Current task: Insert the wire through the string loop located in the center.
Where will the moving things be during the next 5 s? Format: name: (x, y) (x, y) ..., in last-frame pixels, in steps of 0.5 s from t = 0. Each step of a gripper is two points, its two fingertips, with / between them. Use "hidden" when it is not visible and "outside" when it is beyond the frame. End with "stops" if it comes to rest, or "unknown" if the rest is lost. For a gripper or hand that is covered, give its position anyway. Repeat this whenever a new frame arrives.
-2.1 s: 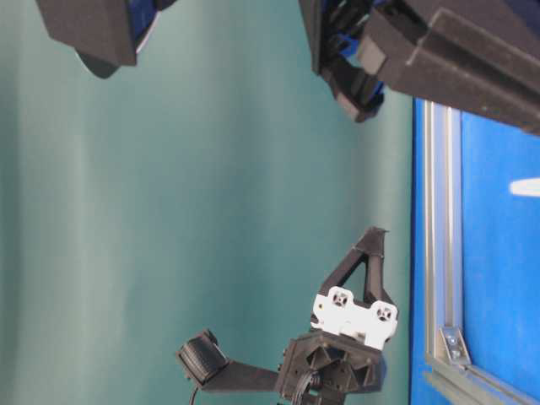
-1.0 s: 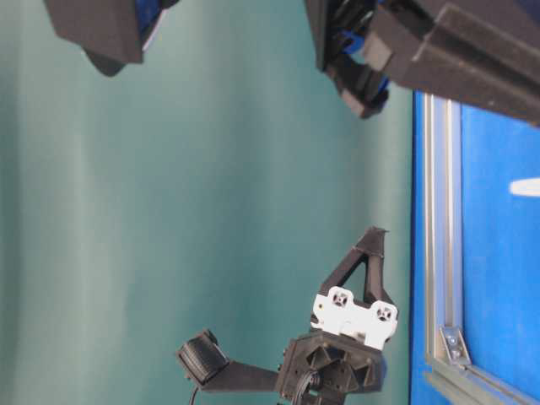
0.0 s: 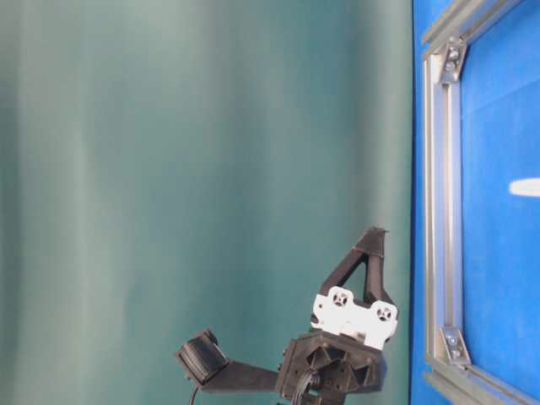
left gripper: (378, 229)/(382, 230) (378, 229)/(382, 230) (378, 229)/(382, 230) (378, 229)/(382, 230) (378, 229)/(382, 230) (378, 229)/(382, 230) (378, 229)/(382, 230) (378, 229)/(382, 230) (378, 229)/(382, 230) (378, 229)/(382, 230) (394, 228)/(399, 230)
right gripper: outside outside outside (528, 37)/(534, 33) (528, 37)/(534, 33) (528, 37)/(534, 33) (528, 37)/(534, 33) (528, 37)/(534, 33) (532, 59)/(536, 55) (538, 124)/(538, 120) (537, 174)/(538, 171)

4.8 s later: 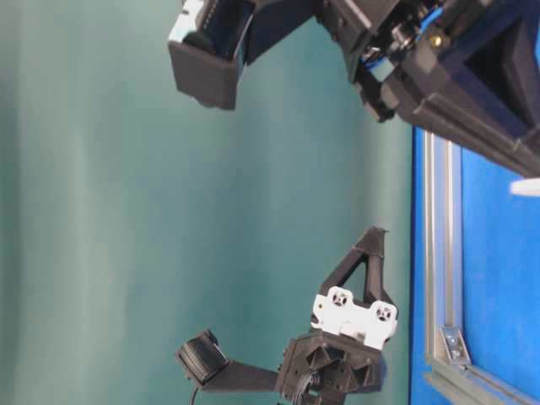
left gripper: (378, 229)/(382, 230) (414, 228)/(419, 230) (459, 230)/(466, 234) (519, 248)/(527, 251) (516, 247)/(538, 255) (521, 250)/(538, 261) (536, 246)/(538, 258) (538, 245)/(538, 257) (538, 245)/(538, 257) (538, 245)/(538, 257) outside

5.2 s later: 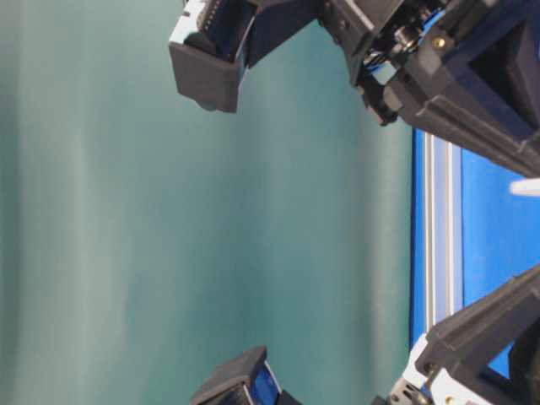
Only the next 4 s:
right gripper: (535, 175)/(538, 172) (537, 175)/(538, 171) (517, 165)/(538, 143) (496, 155)/(538, 114) (493, 152)/(538, 110) (490, 149)/(538, 106) (466, 143)/(518, 100) (436, 137)/(489, 92) (417, 132)/(471, 87)

